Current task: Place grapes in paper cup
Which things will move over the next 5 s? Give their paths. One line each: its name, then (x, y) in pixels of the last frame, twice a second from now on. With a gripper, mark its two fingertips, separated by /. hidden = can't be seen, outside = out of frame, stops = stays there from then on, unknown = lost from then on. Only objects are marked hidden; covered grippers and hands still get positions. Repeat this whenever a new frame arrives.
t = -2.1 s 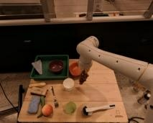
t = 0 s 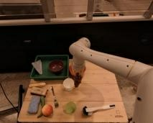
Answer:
bunch of dark red grapes: (77, 80) (76, 81) (74, 81) (75, 80) (76, 79) (76, 77) (76, 74) (72, 74) (69, 75) (69, 76) (68, 78)
robot's right gripper: (78, 77)/(76, 77) (76, 77)/(75, 77) (74, 78)/(73, 78) (75, 77)/(74, 77) (76, 75)/(75, 75) (76, 73)/(75, 73) (76, 71)/(75, 71) (72, 71)/(71, 71) (70, 71)/(68, 72) (68, 73)/(67, 74) (71, 74)/(63, 76)

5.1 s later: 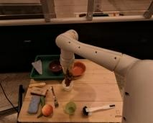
bunch of dark red grapes: (68, 78) (68, 79) (70, 79) (73, 77) stops
white paper cup: (68, 85) (68, 83) (70, 82) (73, 81) stops
robot's right gripper: (72, 74)/(63, 76) (76, 72)/(59, 77) stops

